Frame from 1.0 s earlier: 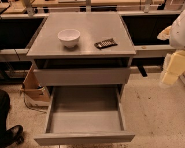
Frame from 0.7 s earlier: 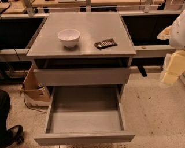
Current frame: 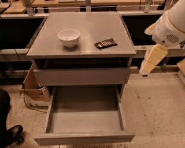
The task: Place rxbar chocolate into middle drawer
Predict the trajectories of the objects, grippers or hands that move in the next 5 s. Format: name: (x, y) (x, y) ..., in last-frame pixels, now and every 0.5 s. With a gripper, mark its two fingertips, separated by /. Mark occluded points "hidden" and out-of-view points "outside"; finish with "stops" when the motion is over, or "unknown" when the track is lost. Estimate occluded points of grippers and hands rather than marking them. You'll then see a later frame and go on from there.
black chocolate rxbar: (106, 44) (106, 44) (106, 44) (106, 44) (106, 44) (105, 45) (104, 46) (106, 47) (109, 51) (106, 65) (101, 76)
robot gripper with yellow fingers: (143, 73)/(145, 32) (129, 63)/(134, 29) (115, 54)/(122, 26) (104, 48)/(113, 25) (98, 49)/(108, 29) (97, 50)/(105, 35) (96, 50)/(100, 42) (99, 50)/(100, 46) (106, 53)/(106, 50) (104, 61)/(104, 58) (100, 71)/(99, 68)

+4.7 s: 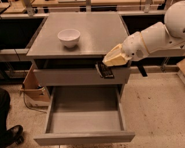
black chocolate rxbar: (105, 70) (99, 80) (93, 90) (89, 99) (91, 105) (93, 109) (94, 110) (94, 110) (95, 111) stops
robot gripper with yellow fingers: (104, 63)/(103, 60) (97, 75)/(97, 72) (91, 87)/(91, 84) (87, 97)/(87, 94) (88, 103)/(88, 101) (90, 107)/(91, 105) (91, 108)/(92, 106) (91, 109)/(92, 106) (91, 113)/(93, 105) (91, 119)/(96, 101) (94, 120)/(101, 96)

